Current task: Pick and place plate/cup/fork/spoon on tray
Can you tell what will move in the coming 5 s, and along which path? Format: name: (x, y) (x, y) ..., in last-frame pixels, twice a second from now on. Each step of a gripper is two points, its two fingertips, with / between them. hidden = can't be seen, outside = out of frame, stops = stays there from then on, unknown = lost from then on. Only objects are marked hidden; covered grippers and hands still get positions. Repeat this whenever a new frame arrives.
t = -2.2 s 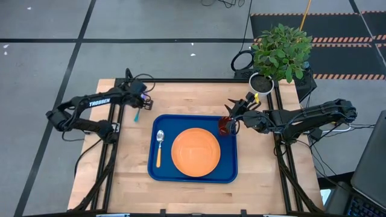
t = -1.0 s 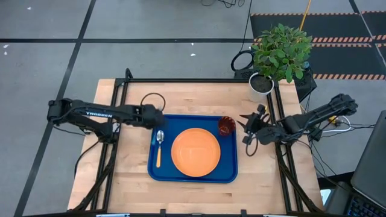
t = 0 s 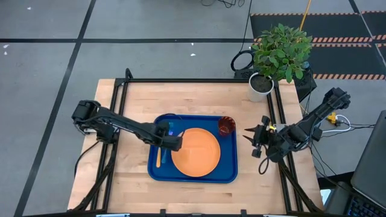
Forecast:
iridescent fork: (168, 143) (167, 149) (168, 151) (168, 151) (168, 151) (168, 150) stops
robot's left gripper: (168, 140)/(168, 140) (167, 146)/(167, 146) (168, 148)/(169, 148) stops

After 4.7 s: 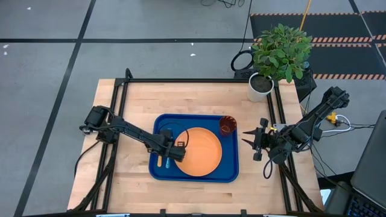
robot's left gripper: (169, 146)/(170, 146) (169, 146)/(170, 146) (170, 146)/(171, 146) (169, 146)/(172, 146) (168, 146)/(173, 146) (169, 146)/(173, 146) (169, 144)/(173, 145) (171, 138)/(176, 139) (182, 119)/(186, 122) (184, 102)/(187, 107) (168, 105)/(169, 111)
robot's right gripper: (242, 138)/(243, 133) (242, 138)/(243, 133) (242, 138)/(243, 133) (242, 138)/(243, 133) (242, 138)/(243, 133) (242, 138)/(243, 133) (242, 139)/(243, 133) (241, 139)/(243, 133) (238, 137)/(240, 132) (241, 131)/(243, 125) (251, 125)/(252, 119)

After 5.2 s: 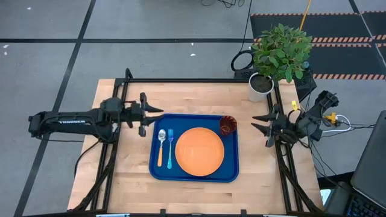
robot's right gripper: (252, 124)/(253, 119) (242, 151)/(241, 145) (231, 178)/(229, 172) (233, 195)/(231, 190) (233, 202)/(231, 196) (233, 192)/(232, 186) (232, 192)/(231, 187) (230, 194)/(229, 189) (230, 191)/(229, 185) (229, 189)/(228, 183) (230, 187)/(229, 182)

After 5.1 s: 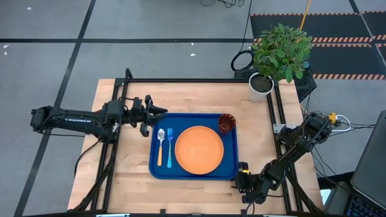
robot's left gripper: (168, 111)/(167, 115) (168, 111)/(167, 115) (168, 111)/(167, 115) (168, 111)/(167, 115) (168, 111)/(168, 116) (168, 113)/(168, 118) (168, 111)/(168, 117) (167, 107)/(167, 112) (151, 108)/(151, 113) (147, 110)/(148, 116) (143, 113)/(143, 118)
robot's right gripper: (230, 187)/(230, 182) (231, 186)/(231, 181) (233, 185)/(233, 179) (233, 184)/(233, 178) (234, 187)/(233, 182) (233, 187)/(232, 181) (226, 153)/(226, 147) (218, 144)/(217, 139) (226, 132)/(226, 126) (237, 127)/(238, 122) (245, 126)/(245, 121)

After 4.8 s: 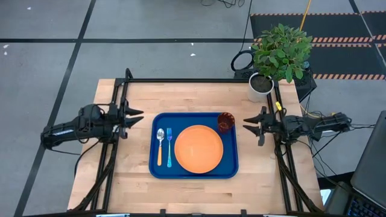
robot's left gripper: (144, 112)/(144, 117) (147, 113)/(147, 117) (150, 116)/(150, 121) (150, 118)/(150, 122) (150, 119)/(151, 123) (151, 120)/(151, 124) (152, 120)/(152, 124) (152, 125)/(152, 125) stops
robot's right gripper: (243, 125)/(243, 120) (243, 128)/(243, 124) (243, 129)/(243, 125) (242, 129)/(243, 124) (242, 131)/(242, 126) (240, 132)/(240, 127) stops

